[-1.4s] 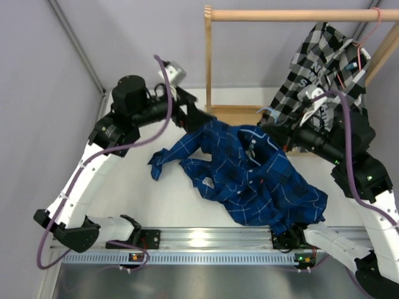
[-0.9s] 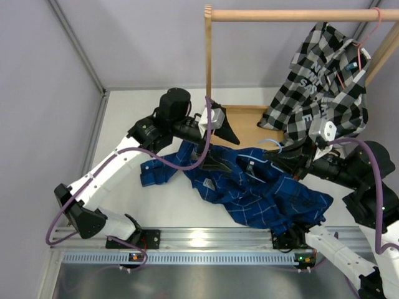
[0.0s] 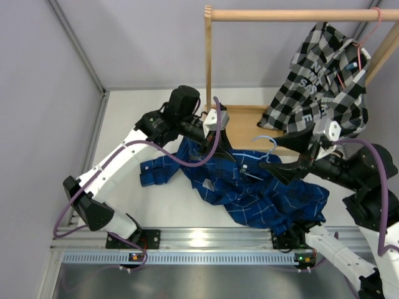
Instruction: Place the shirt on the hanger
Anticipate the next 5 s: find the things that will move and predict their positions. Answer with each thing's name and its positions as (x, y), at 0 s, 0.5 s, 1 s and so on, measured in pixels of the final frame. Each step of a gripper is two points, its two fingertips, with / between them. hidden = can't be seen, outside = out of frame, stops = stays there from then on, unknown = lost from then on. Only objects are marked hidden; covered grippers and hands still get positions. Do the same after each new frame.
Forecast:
blue plaid shirt: (244, 186) (243, 186) (243, 186) (246, 177) (293, 123) (299, 128) (288, 126) (279, 116) (272, 113) (269, 118) (269, 118)
light blue hanger: (258, 159) (256, 162) (257, 164) (274, 150) (351, 70) (330, 88) (307, 75) (293, 43) (285, 37) (281, 44) (281, 44)
robot's left gripper: (236, 159)/(236, 159) (233, 160)/(232, 161) (232, 162)/(231, 163) (237, 118)/(237, 145) (114, 103)/(142, 109) (144, 151)/(167, 160) (144, 151)/(167, 159) (134, 150)/(157, 153) (131, 150)/(155, 152) (114, 152)/(138, 146) (112, 157)/(136, 151)
robot's right gripper: (259, 162)/(269, 140) (282, 176)/(296, 158) (265, 182)/(265, 180) (280, 171)/(281, 169) (344, 103)/(345, 102) (313, 113)/(315, 112) (280, 115)/(281, 115) (278, 73)/(279, 72) (271, 72)/(273, 72) (283, 116)/(312, 113) (302, 150)/(333, 149)

